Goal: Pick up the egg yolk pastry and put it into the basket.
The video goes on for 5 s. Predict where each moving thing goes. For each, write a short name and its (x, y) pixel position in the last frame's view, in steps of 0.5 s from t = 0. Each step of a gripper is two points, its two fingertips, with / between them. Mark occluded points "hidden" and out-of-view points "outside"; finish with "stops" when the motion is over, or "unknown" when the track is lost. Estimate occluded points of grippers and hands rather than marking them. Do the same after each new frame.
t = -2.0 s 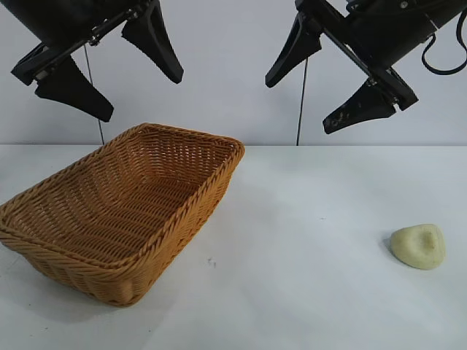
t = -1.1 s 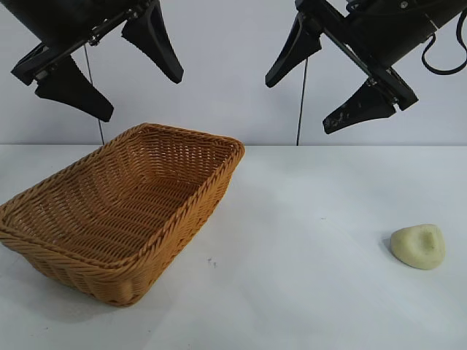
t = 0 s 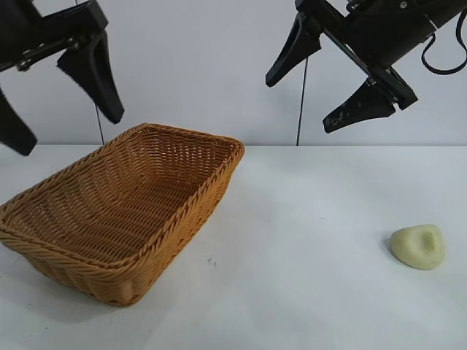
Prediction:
brown wicker basket: (120, 211) (120, 211) (120, 211) (120, 211) (120, 211) (120, 211) (121, 211) (129, 211) (152, 189) (174, 172) (192, 200)
left gripper: (117, 121)/(29, 153) (80, 161)/(0, 197) (51, 160)/(0, 199) (52, 172)/(2, 217) (70, 204)/(9, 265) (83, 232)/(17, 300) (75, 240)/(31, 289) (62, 254)/(54, 284) (68, 220)/(57, 236) (78, 183)/(63, 186) (104, 195)/(91, 193)

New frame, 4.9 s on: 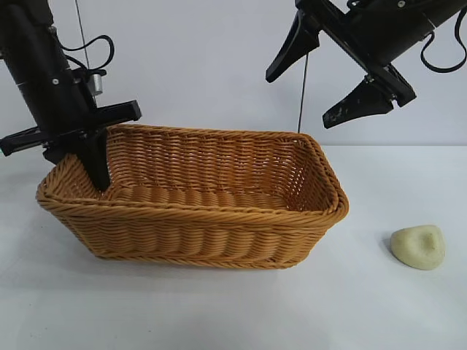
brown wicker basket: (192, 197) (194, 216) stops
left gripper: (104, 190)/(91, 189) (105, 217)/(91, 216) (130, 212)/(66, 223) (123, 167)/(47, 181) (92, 120)/(15, 125) (24, 108)/(0, 110) outside outside outside outside outside
right gripper: (268, 80)/(325, 125) (268, 80)/(325, 125) (268, 79)/(325, 125) (268, 79)/(325, 125) (268, 79)/(325, 125) (268, 79)/(325, 125) (268, 79)/(325, 125) (268, 79)/(325, 125) (268, 79)/(325, 125) (268, 78)/(325, 124) (319, 86)/(385, 112)

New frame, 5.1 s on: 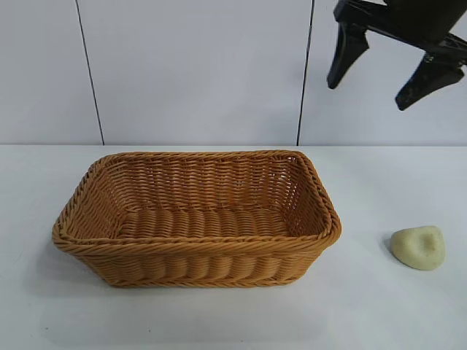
pale yellow egg yolk pastry: (418, 246) (418, 246) (420, 247) (430, 251) (427, 244) (416, 182) (397, 117) (280, 134) (208, 180) (203, 218) (203, 222)
right gripper: (331, 87)/(400, 109) (364, 144)/(436, 161) (368, 222)/(439, 232) (387, 243)/(455, 250) (414, 247)/(445, 241) (407, 186)/(431, 177) (389, 122)/(413, 113) (272, 141)/(293, 129) (202, 186)/(221, 174) (180, 222)/(234, 210) (163, 134)/(234, 129)

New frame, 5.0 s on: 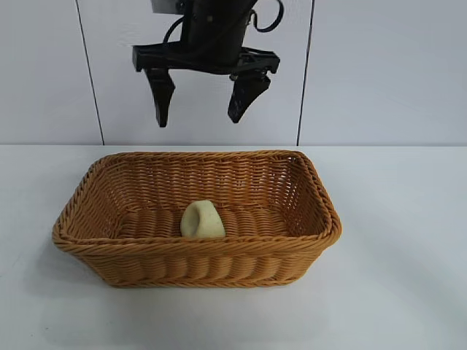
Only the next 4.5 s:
right gripper: (162, 126)/(234, 122) (266, 104)/(330, 107) (342, 100)/(407, 104) (377, 119)/(445, 120) (431, 161)/(466, 163) outside outside outside outside outside

